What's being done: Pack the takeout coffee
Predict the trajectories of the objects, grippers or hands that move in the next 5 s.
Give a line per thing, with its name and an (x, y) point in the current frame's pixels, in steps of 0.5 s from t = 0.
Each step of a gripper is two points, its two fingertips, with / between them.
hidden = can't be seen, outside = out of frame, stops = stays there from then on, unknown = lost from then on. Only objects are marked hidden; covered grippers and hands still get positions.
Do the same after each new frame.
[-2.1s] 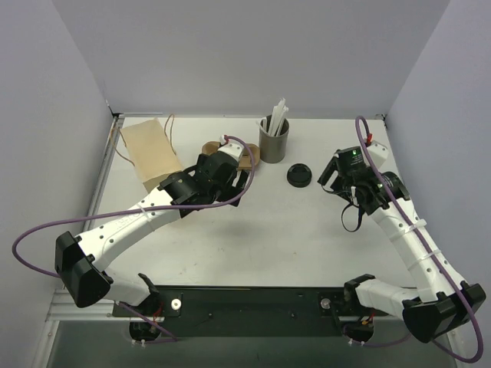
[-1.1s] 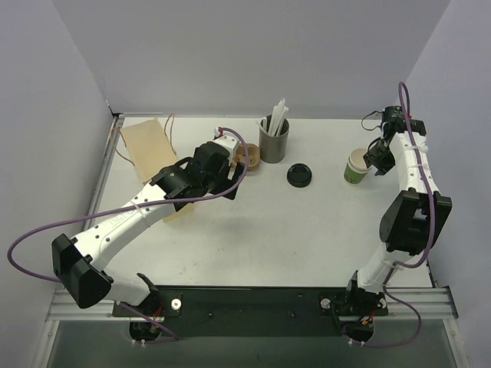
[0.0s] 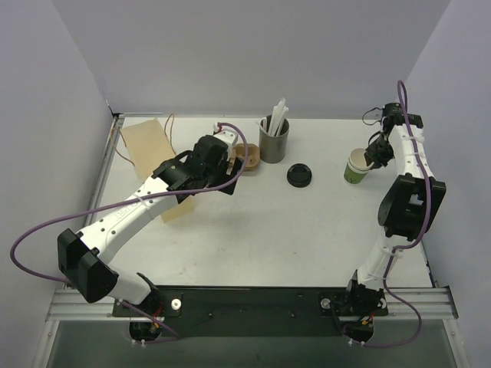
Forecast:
green paper cup: (357, 166) (356, 166) (359, 163) (361, 157) (365, 146) (337, 156) (292, 183) (272, 198) (267, 203) stops
robot's left gripper: (206, 173)/(232, 183) (204, 173)/(230, 182) (203, 173)/(229, 182) (203, 172)/(229, 181) (203, 173)/(229, 181) (201, 168)/(228, 175) (195, 172)/(223, 177) (194, 176)/(221, 181) (192, 175)/(219, 180) (191, 175)/(218, 179) (193, 170)/(220, 175)
robot's right gripper: (370, 166)/(371, 168) (372, 166)/(372, 166) (372, 164)/(372, 164) (375, 159)/(375, 159) (379, 151)/(379, 151) (362, 148)/(362, 148) (301, 194)/(301, 194) (283, 199)/(283, 199) (280, 202)/(280, 202) (277, 184)/(288, 188) (289, 158)/(309, 160)

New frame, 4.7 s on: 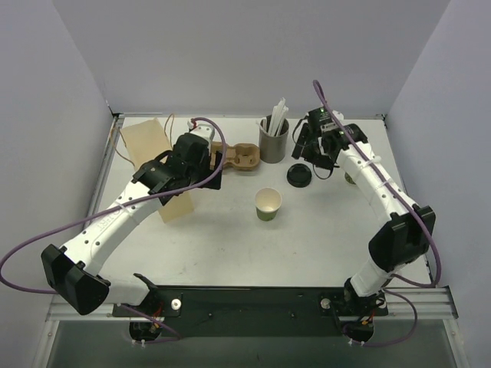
robot's right gripper: (296, 158)/(312, 164) (287, 166)/(309, 165) (287, 171)/(308, 169) (288, 173)/(308, 171) (288, 171)/(308, 169) (291, 169)/(310, 168) (290, 172)/(309, 171) (293, 172)/(311, 172) (299, 174)/(318, 174) (295, 168)/(315, 168) (295, 171)/(314, 171)

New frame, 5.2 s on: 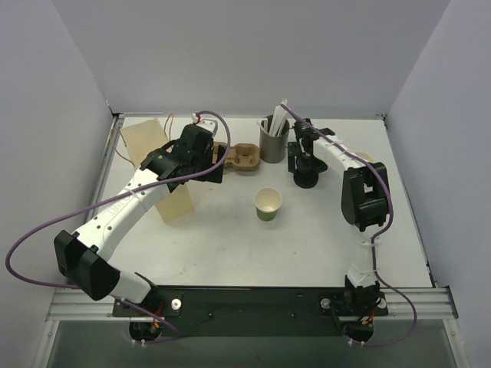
black cup lid: (305, 176) (306, 176) (307, 176) (308, 176) (308, 176) (309, 176) (309, 176) (309, 176) (311, 176) (312, 172) (313, 169)
black cup lid: (305, 176) (306, 176) (307, 176) (308, 176) (308, 176) (309, 176) (309, 176) (309, 176) (311, 176) (312, 173) (313, 170)
robot's right gripper: (295, 172)/(314, 172) (296, 174)/(314, 173) (298, 174)/(313, 173) (297, 172)/(317, 172) (298, 173)/(317, 174) (298, 174)/(317, 174) (299, 173)/(319, 174) (300, 172)/(320, 173) (302, 173)/(320, 175) (303, 171)/(321, 173) (305, 167)/(323, 169)

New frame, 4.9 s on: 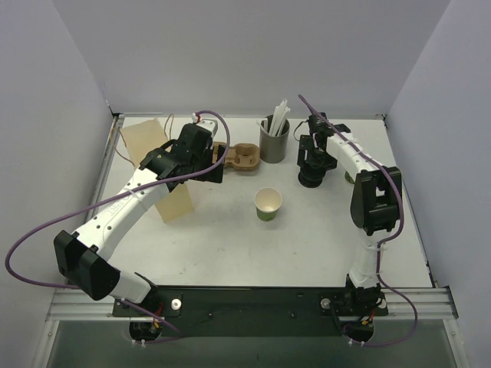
black cup lid: (313, 169) (305, 169) (292, 173) (273, 189) (269, 195) (269, 196) stops
black cup lid: (313, 170) (305, 170) (292, 174) (273, 190) (269, 196) (269, 197) stops
robot's left gripper: (193, 170)/(220, 175) (194, 170)/(220, 175) (194, 171)/(220, 175) (191, 174)/(218, 177) (189, 177)/(216, 179) (189, 177)/(216, 180) (189, 177)/(216, 180) (190, 178)/(217, 181) (192, 179)/(219, 182) (195, 180)/(221, 183) (203, 181)/(226, 184)
robot's right gripper: (305, 167)/(323, 169) (304, 163)/(323, 166) (280, 171)/(301, 171) (262, 187)/(283, 184) (258, 194)/(278, 190) (258, 195)/(278, 191) (256, 199)/(276, 194) (257, 200)/(277, 196) (256, 200)/(278, 195) (255, 199)/(279, 195) (260, 187)/(284, 186)

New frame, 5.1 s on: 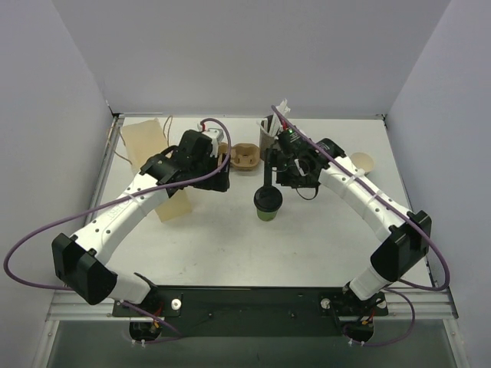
black cup lid: (268, 199) (268, 199) (268, 199) (268, 199) (267, 199) (267, 199) (267, 199) (267, 198) (266, 197) (267, 193) (298, 180)
robot's left gripper: (206, 181)/(229, 185) (229, 188)/(245, 192) (244, 191)/(256, 194) (249, 193)/(259, 195) (252, 193)/(260, 194) (252, 194)/(259, 195) (247, 189)/(259, 191) (229, 179)/(241, 179) (229, 181)/(241, 182) stops
robot's right gripper: (266, 185)/(288, 186) (270, 192)/(283, 193) (275, 195)/(280, 196) (277, 195)/(280, 196) (277, 198)/(279, 198) (277, 198)/(279, 199) (269, 189)/(282, 190) (257, 194)/(279, 192) (256, 195)/(276, 192) (259, 189)/(278, 187) (294, 170)/(313, 172)

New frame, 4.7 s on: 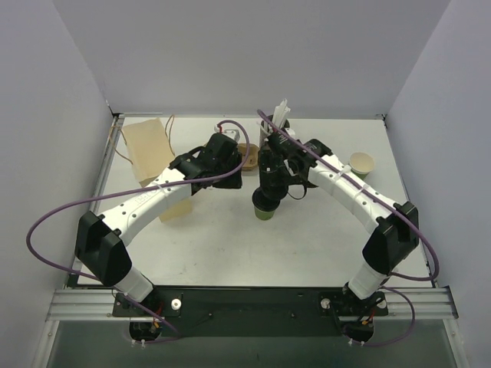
black cup lid: (274, 187) (308, 177) (309, 176) (310, 176) (311, 176) hidden hidden hidden hidden hidden hidden
robot's left gripper: (229, 183)/(241, 183) (230, 183)/(242, 184) (229, 182)/(241, 183) (230, 180)/(242, 181) (236, 183)/(247, 184) (245, 189)/(254, 190) (248, 190)/(256, 191) (250, 191)/(258, 193) stops
robot's right gripper: (265, 183)/(285, 182) (298, 174)/(317, 176) (301, 169)/(319, 171) (302, 170)/(323, 173) (301, 172)/(321, 176) (287, 178)/(299, 181) (277, 187)/(284, 189) (272, 195)/(277, 196) (271, 196)/(275, 197) (270, 197)/(275, 198) (272, 200)/(277, 201)

